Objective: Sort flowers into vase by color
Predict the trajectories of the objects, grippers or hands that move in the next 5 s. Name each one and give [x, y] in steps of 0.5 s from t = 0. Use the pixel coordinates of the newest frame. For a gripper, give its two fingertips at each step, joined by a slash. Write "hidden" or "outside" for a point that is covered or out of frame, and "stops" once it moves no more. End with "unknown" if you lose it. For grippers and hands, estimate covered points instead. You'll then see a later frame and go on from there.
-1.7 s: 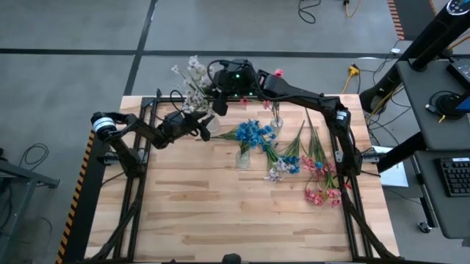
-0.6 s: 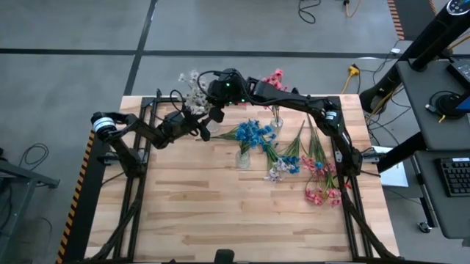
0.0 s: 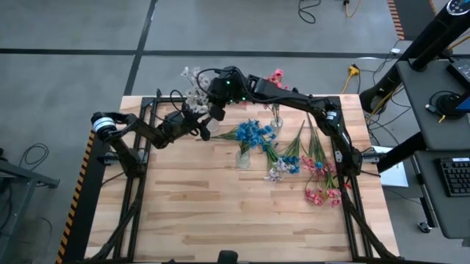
robot's left gripper: [210, 111]/[213, 115] [209, 111]/[213, 116] [208, 111]/[214, 118] [204, 112]/[210, 119] [193, 116]/[199, 123] [190, 125]/[195, 133] [199, 141]/[202, 151] [207, 151]/[209, 161] [210, 153]/[212, 165] [213, 146]/[215, 158] [211, 145]/[213, 158]
robot's right gripper: [207, 99]/[208, 96] [209, 97]/[212, 90] [212, 96]/[215, 89] [215, 92]/[218, 83] [228, 98]/[230, 89] [258, 129]/[260, 120] [270, 155]/[272, 146] [282, 177]/[285, 169] [302, 169]/[310, 163] [308, 155]/[317, 148] [308, 143]/[317, 138]

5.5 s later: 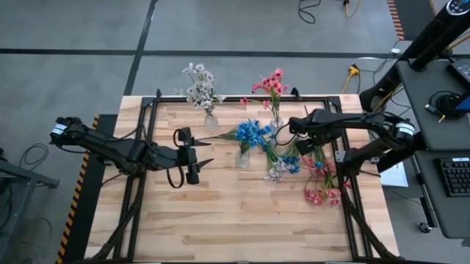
pink flower bunch: [322, 176] [322, 176] [321, 175] [321, 175] [322, 175] [323, 174] [324, 172] [318, 166] [315, 164] [311, 173] [298, 194]
robot's left gripper: [211, 145]/[213, 158] [211, 145]/[213, 158] [211, 145]/[213, 158] [211, 145]/[213, 158] [210, 146]/[212, 158] [210, 146]/[212, 158] [210, 146]/[212, 158] [210, 146]/[212, 158] [212, 148]/[214, 161] [212, 160]/[213, 174] [226, 177]/[227, 193]
robot's right gripper: [315, 147]/[323, 143] [319, 146]/[324, 143] [316, 143]/[320, 142] [319, 143]/[324, 141] [320, 146]/[324, 143] [320, 146]/[321, 146] [319, 142]/[319, 142] [312, 133]/[312, 133] [306, 129]/[306, 129] [291, 135]/[291, 135] [270, 196]/[270, 196]

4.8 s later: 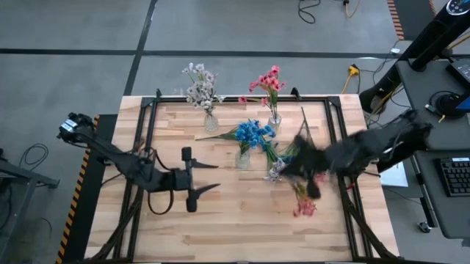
pink flower bunch: [303, 184] [291, 199] [285, 199] [286, 190] [289, 175] [288, 171] [293, 175] [303, 181] [312, 188] [307, 159] [293, 118]
robot's left gripper: [218, 168]/[220, 183] [238, 190]/[238, 206] [248, 200]/[248, 208] [248, 204]/[248, 204] [245, 202]/[245, 202] [245, 198]/[245, 198] [243, 216]/[243, 216] [236, 233]/[236, 233] [238, 229]/[238, 231] [236, 225]/[235, 233] [229, 218]/[227, 224]
robot's right gripper: [278, 175]/[278, 175] [259, 199]/[259, 199] [256, 201]/[256, 201] [257, 200]/[257, 199] [265, 196]/[264, 186] [261, 212]/[261, 203] [259, 207]/[256, 200] [244, 209]/[243, 203] [244, 208]/[244, 208] [271, 167]/[271, 167] [289, 131]/[289, 131]

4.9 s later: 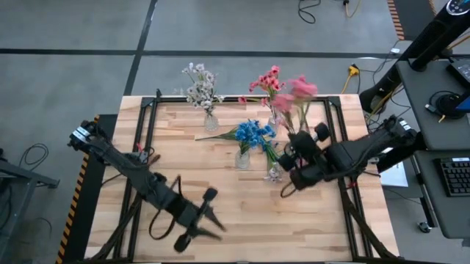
pink flower bunch: [295, 117] [283, 119] [270, 121] [265, 126] [269, 135] [273, 145] [272, 147] [271, 150] [270, 150] [269, 151] [267, 156]
robot's left gripper: [226, 233]/[223, 239] [234, 189]/[233, 195] [248, 175]/[247, 181] [254, 167]/[254, 173] [257, 162]/[257, 175] [268, 164]/[269, 178] [281, 163]/[283, 177] [285, 162]/[286, 171] [285, 166]/[285, 166] stops
robot's right gripper: [289, 134]/[289, 134] [289, 121]/[290, 121] [287, 128]/[287, 128] [288, 144]/[288, 144] [289, 151]/[289, 151] [279, 158]/[279, 157] [275, 162]/[275, 162] stops

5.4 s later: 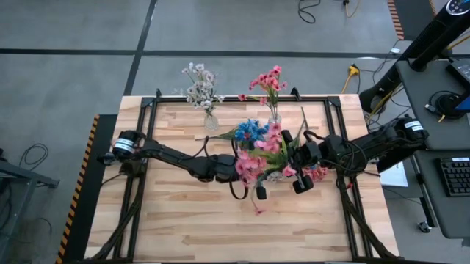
pink flower bunch: [266, 159] [284, 170] [278, 157] [287, 134] [295, 111] [282, 92] [266, 89] [262, 104] [260, 124] [260, 140] [261, 139]
robot's left gripper: [285, 165]/[285, 166] [276, 164]/[276, 164] [275, 163]/[275, 164] [262, 164]/[263, 173] [232, 142]/[234, 152] [217, 136]/[219, 145] [203, 132]/[206, 139] [217, 146]/[218, 154] [258, 147]/[263, 162] [283, 145]/[287, 160] [294, 143]/[297, 157]
robot's right gripper: [272, 165]/[271, 162] [275, 168]/[271, 160] [270, 165]/[270, 165] [272, 144]/[272, 144] [278, 131]/[278, 130] [285, 111]/[285, 111] [282, 110]/[282, 110] [292, 118]/[292, 117] [281, 145]/[281, 145] [276, 149]/[276, 148] [276, 148]/[276, 148]

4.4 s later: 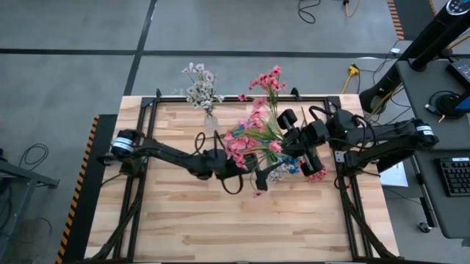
pink flower bunch: [259, 140] [261, 139] [263, 138] [264, 136] [271, 141] [277, 146] [280, 147] [279, 133] [281, 95] [290, 84] [292, 81]
robot's left gripper: [280, 145]/[285, 159] [292, 143]/[295, 158] [296, 146]/[296, 149] [295, 152]/[295, 152] [292, 155]/[292, 155] [288, 151]/[288, 151] [285, 150]/[285, 150] [284, 147]/[285, 149] [265, 145]/[268, 155] [235, 148]/[239, 159] [223, 145]/[226, 156]
robot's right gripper: [276, 148]/[276, 148] [276, 148]/[276, 148] [276, 149]/[276, 148] [278, 149]/[278, 148] [275, 151]/[275, 150] [278, 158]/[274, 148] [280, 153]/[277, 147] [279, 149]/[279, 149] [280, 122]/[280, 122] [283, 109]/[283, 109] [284, 99]/[284, 99]

